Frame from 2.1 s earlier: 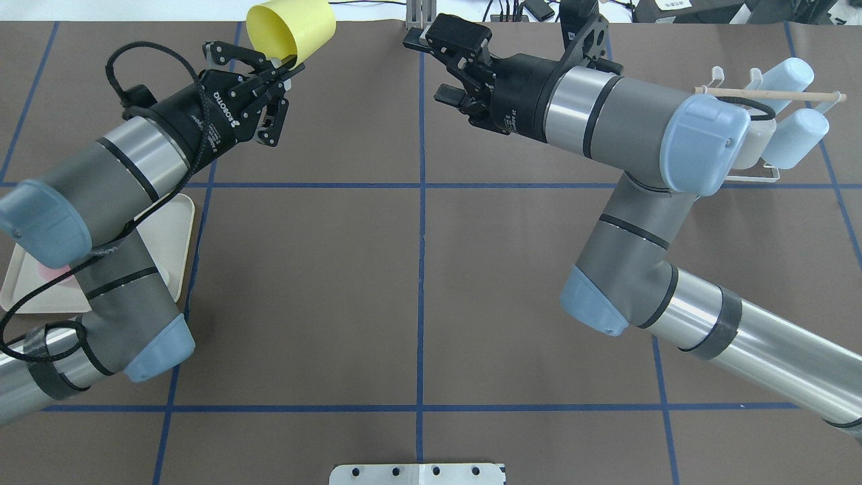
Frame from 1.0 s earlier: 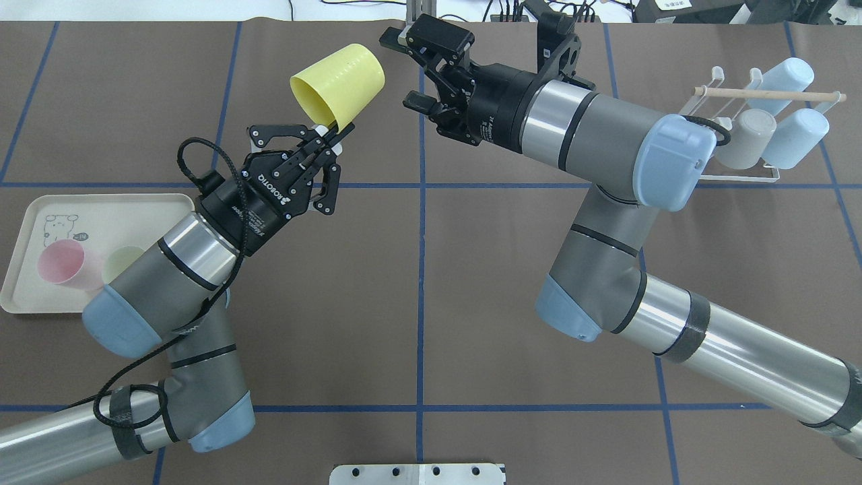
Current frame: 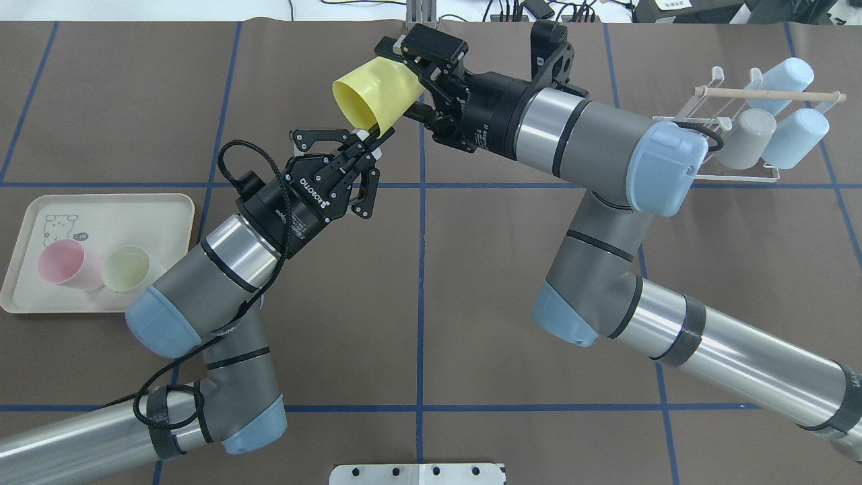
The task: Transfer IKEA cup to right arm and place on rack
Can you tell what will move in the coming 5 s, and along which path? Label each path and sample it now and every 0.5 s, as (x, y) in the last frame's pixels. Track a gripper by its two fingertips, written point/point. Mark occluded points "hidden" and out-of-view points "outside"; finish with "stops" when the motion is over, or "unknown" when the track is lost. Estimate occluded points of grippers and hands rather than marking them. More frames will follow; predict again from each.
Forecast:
yellow cup: (380, 92) (389, 97) (389, 99) (394, 92) (450, 31) (522, 16) (597, 1) (693, 0) (747, 5) (759, 17) (765, 27)
robot's left gripper: (390, 125)/(389, 124) (401, 131)/(400, 129) (404, 135)/(397, 126) (410, 159)/(371, 102) (379, 163)/(339, 106) (352, 165)/(343, 117) (277, 173)/(297, 135) (156, 179)/(193, 153) (38, 203)/(86, 196) outside/(48, 224) outside/(45, 227)
robot's right gripper: (381, 49)/(402, 104) (380, 51)/(400, 103) (379, 56)/(394, 97) (384, 46)/(399, 88) outside/(455, 25) outside outside outside outside (741, 1)/outside (741, 11)/(780, 2)

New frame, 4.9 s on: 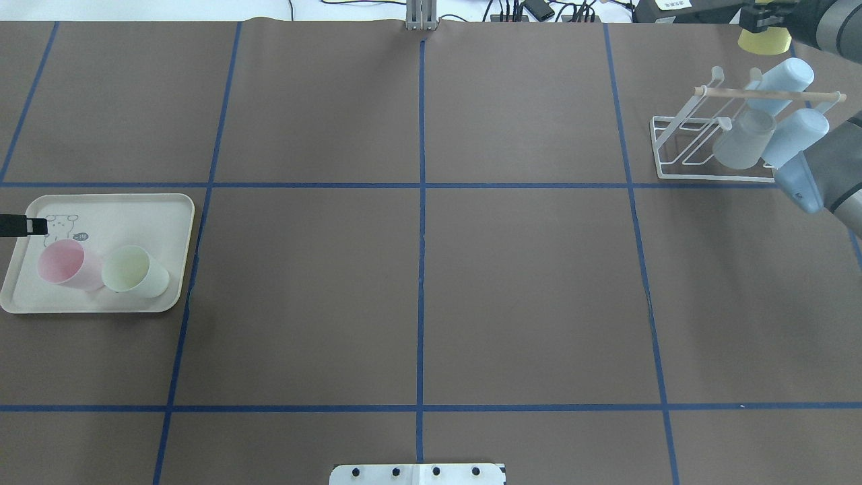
yellow cup: (768, 26) (759, 32) (762, 38) (766, 44) (766, 52) (761, 62) (754, 69) (746, 77) (738, 85) stops
robot's left gripper: outside/(45, 226) outside/(44, 227) outside/(44, 227) outside/(46, 230) outside/(46, 231) outside/(48, 230) outside/(50, 230) outside/(48, 237) outside/(32, 255) (1, 252)/(51, 263) (15, 246)/(62, 257)
robot's right gripper: (743, 9)/(782, 0) (733, 21)/(772, 12) (736, 27)/(774, 18) (743, 29)/(782, 20) (738, 41)/(776, 32) (736, 49)/(774, 40) (733, 54)/(785, 42) (730, 35)/(781, 22) outside outside/(742, 3) outside/(710, 7)

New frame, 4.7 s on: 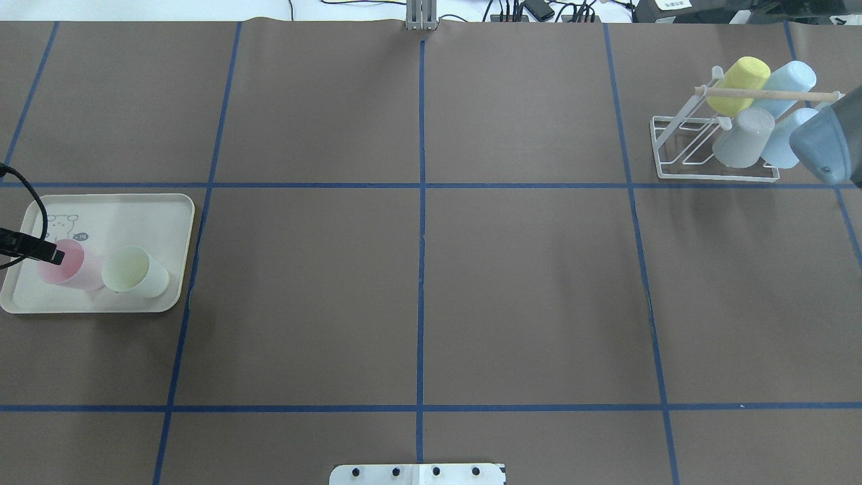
pink cup: (70, 264) (70, 264) (70, 264) (69, 263) (68, 263) (31, 201) (13, 121) (49, 45) (119, 34) (159, 17) (195, 11)
robot's left gripper: (11, 248)/(60, 258) (19, 246)/(63, 255) (28, 248)/(62, 255) (38, 252)/(61, 256) (48, 259)/(49, 259) outside outside (18, 59)/(18, 58) (116, 60)/(116, 59) (183, 55)/(182, 53) (197, 41)/(196, 40)
robot's right gripper: outside/(722, 3) outside/(706, 11) outside/(703, 12) outside/(699, 13) outside/(697, 12) outside/(693, 11) outside/(662, 22) (558, 7)/(593, 42) (454, 39)/(487, 84) (365, 64)/(402, 113) (331, 66)/(363, 119)

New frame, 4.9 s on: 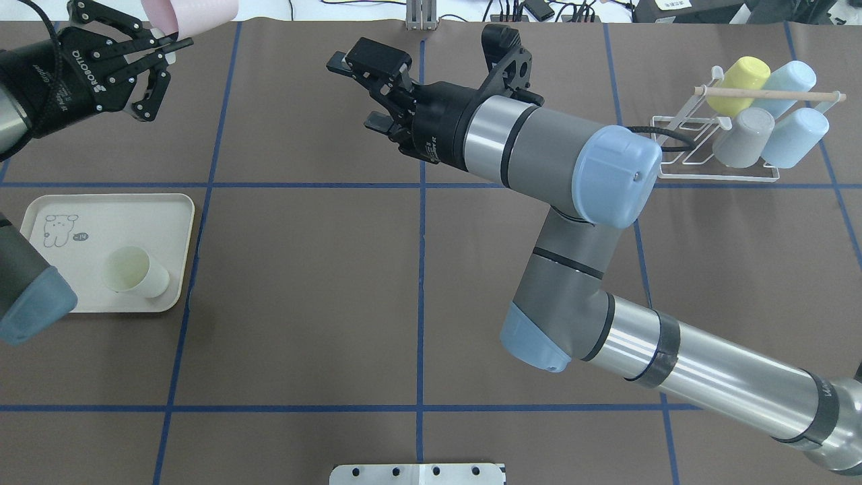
pink cup: (190, 4) (213, 37) (235, 70) (269, 98) (290, 111) (302, 119) (314, 128) (318, 132) (316, 134) (314, 135) (318, 125)
robot's left gripper: (191, 39)/(190, 38) (222, 67)/(221, 66) (246, 108)/(245, 107) (279, 138)/(278, 137) (297, 149)/(296, 148) (310, 157)/(309, 156) (323, 164)/(322, 163) (327, 169)/(326, 168) (331, 168)/(330, 167) (335, 174)/(329, 167) (346, 193)/(312, 151)
robot's right gripper: (334, 64)/(368, 117) (324, 62)/(354, 117) (325, 51)/(352, 110) (328, 57)/(356, 112) (326, 64)/(356, 117) (322, 73)/(353, 125) (315, 78)/(347, 129) (313, 81)/(344, 132) (309, 85)/(341, 136) (307, 86)/(334, 131) (312, 77)/(333, 115)

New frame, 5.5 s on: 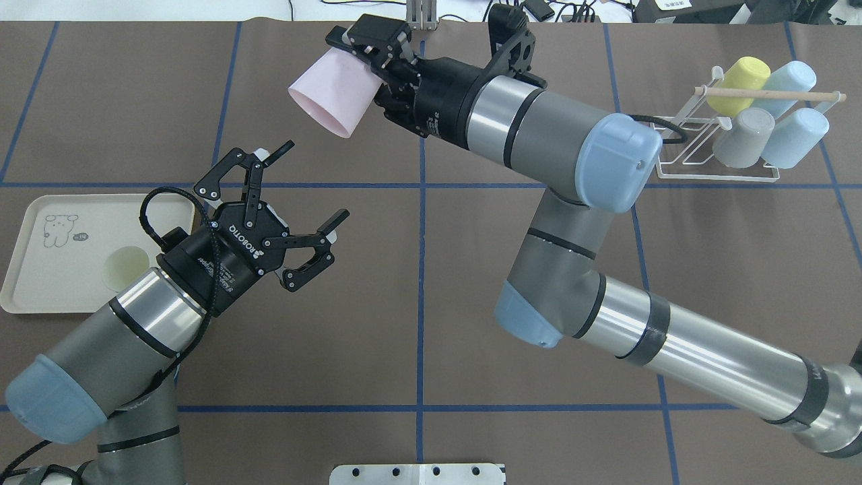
pink cup: (337, 89) (429, 31) (525, 14) (620, 9) (707, 21) (744, 47) (742, 80) (737, 98) stops
robot's left gripper: (343, 207)/(294, 145) (315, 217)/(282, 159) (269, 208)/(267, 153) (202, 213)/(223, 168) (130, 225)/(162, 189) (71, 238)/(113, 212) (55, 242)/(99, 218) stops
robot's right gripper: (336, 36)/(356, 77) outside/(443, 18) outside/(533, 1) outside outside (732, 23)/(776, 22) (717, 67)/(760, 64) (716, 78)/(758, 74) (703, 82)/(745, 77) (707, 80)/(748, 76) (709, 73)/(751, 69)

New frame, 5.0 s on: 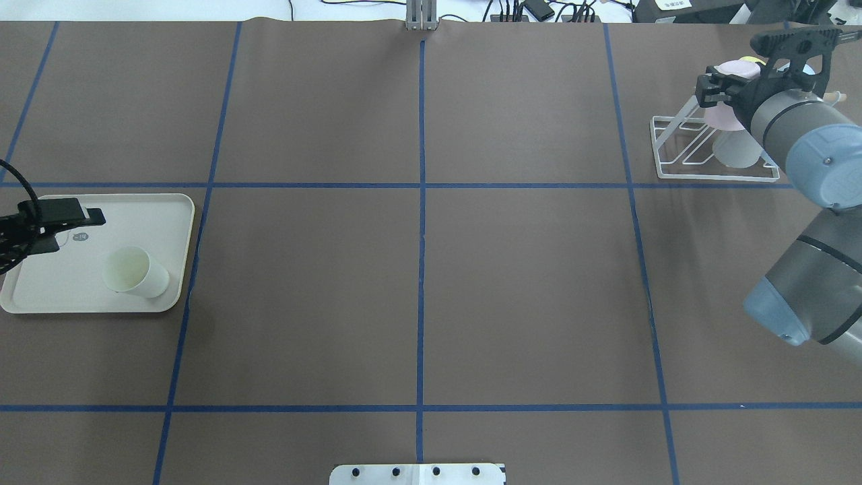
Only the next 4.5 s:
pink cup: (733, 94) (737, 102) (734, 110) (727, 114) (726, 111) (730, 112) (728, 113) (732, 114) (723, 110) (716, 108)
robot's right gripper: (710, 73)/(752, 69) (723, 76)/(766, 72) (712, 87)/(754, 85) (706, 91)/(747, 89) (705, 88)/(747, 85) (708, 88)/(750, 85) (707, 90)/(749, 88) (712, 91)/(754, 89) (704, 88)/(745, 85) (698, 85)/(739, 82)

